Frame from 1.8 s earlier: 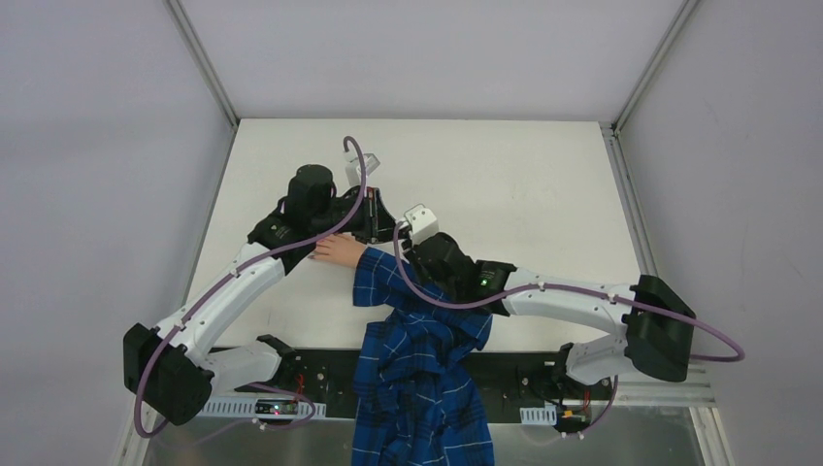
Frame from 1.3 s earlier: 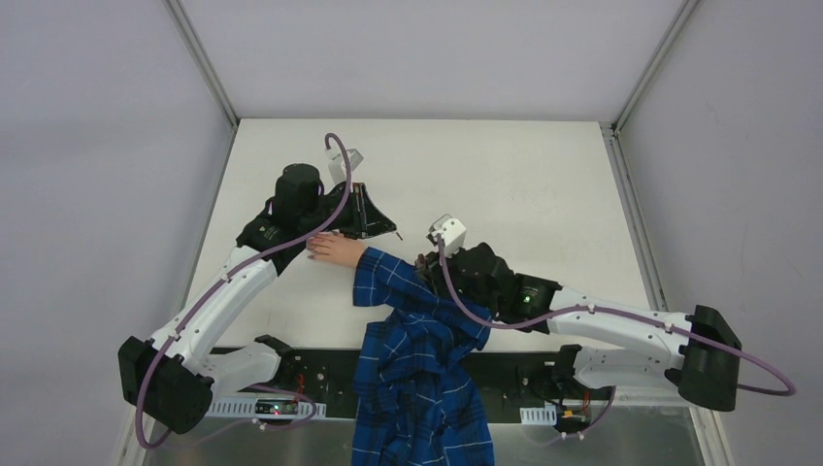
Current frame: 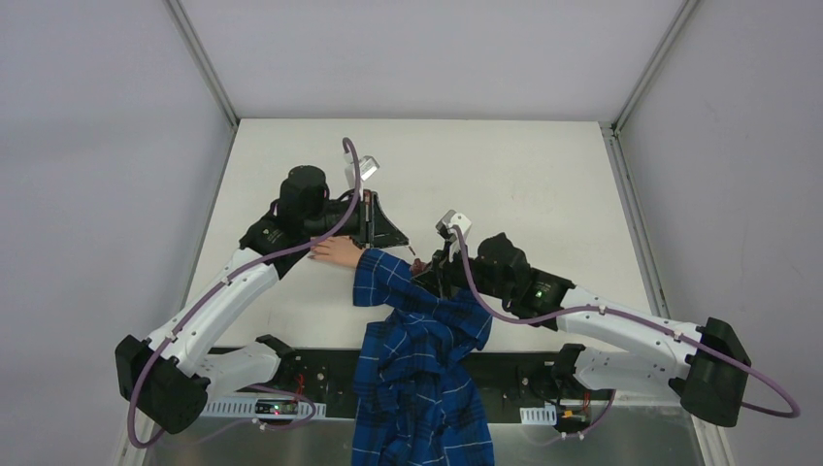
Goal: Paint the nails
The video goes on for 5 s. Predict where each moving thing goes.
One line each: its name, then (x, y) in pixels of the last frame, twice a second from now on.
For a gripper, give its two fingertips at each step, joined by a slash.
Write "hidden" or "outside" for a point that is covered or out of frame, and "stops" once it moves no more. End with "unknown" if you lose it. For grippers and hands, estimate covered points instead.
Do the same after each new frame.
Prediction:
nail polish brush with black cap: (408, 245) (410, 247) (411, 248) (404, 239) (393, 226) (358, 213) (317, 219) (306, 230) stops
dark red nail polish bottle: (419, 269) (419, 268) (419, 268) (430, 259) (446, 245) (448, 246) (443, 253) stops
robot's left gripper: (408, 237)/(409, 238) (411, 240)/(412, 240) (413, 242)/(414, 243) (413, 242)/(414, 243) (392, 219)/(394, 219) (349, 193)/(350, 193) (313, 209)/(315, 209) (304, 224)/(306, 223) stops
robot's right gripper: (412, 277)/(416, 272) (413, 276)/(417, 271) (413, 276)/(417, 271) (413, 274)/(417, 269) (437, 251)/(442, 247) (439, 256)/(444, 251) (434, 261)/(438, 256) stops

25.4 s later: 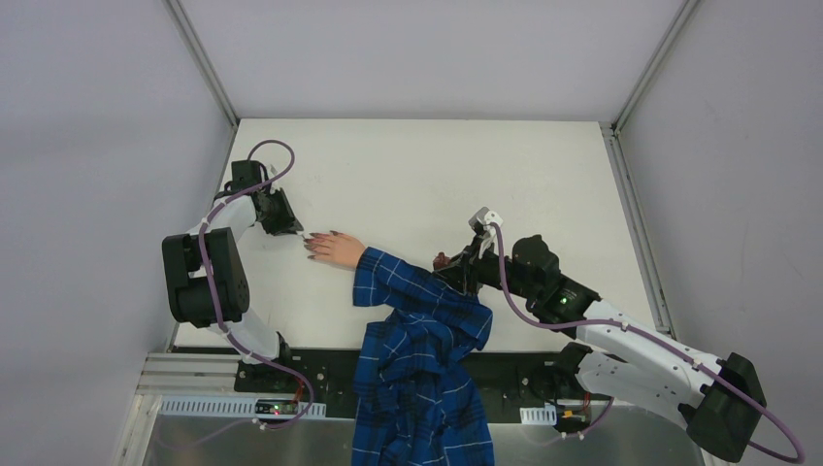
nail polish brush with black cap: (301, 232) (301, 233) (300, 233) (300, 234) (299, 235) (292, 220) (327, 202) (384, 203) (419, 233) (423, 242) (427, 247)
dark red nail polish bottle: (441, 263) (441, 263) (441, 263) (441, 263) (441, 263) (442, 263) (444, 259) (433, 266) (424, 278) (431, 275) (433, 270)
robot's left gripper: (300, 226)/(302, 225) (299, 226)/(301, 225) (299, 228)/(301, 227) (298, 229)/(300, 228) (296, 229)/(298, 228) (289, 218)/(291, 218) (317, 197)/(319, 197) (396, 190)/(397, 190) (424, 230)/(424, 230) (426, 235)/(426, 236) (429, 240)/(430, 241)
robot's right gripper: (434, 271)/(437, 266) (434, 271)/(437, 266) (434, 271)/(437, 266) (434, 271)/(437, 266) (434, 271)/(437, 266) (434, 271)/(437, 266) (440, 266)/(444, 261) (424, 270)/(427, 265) (419, 293)/(423, 288) (426, 284)/(431, 279) (429, 279)/(434, 274)

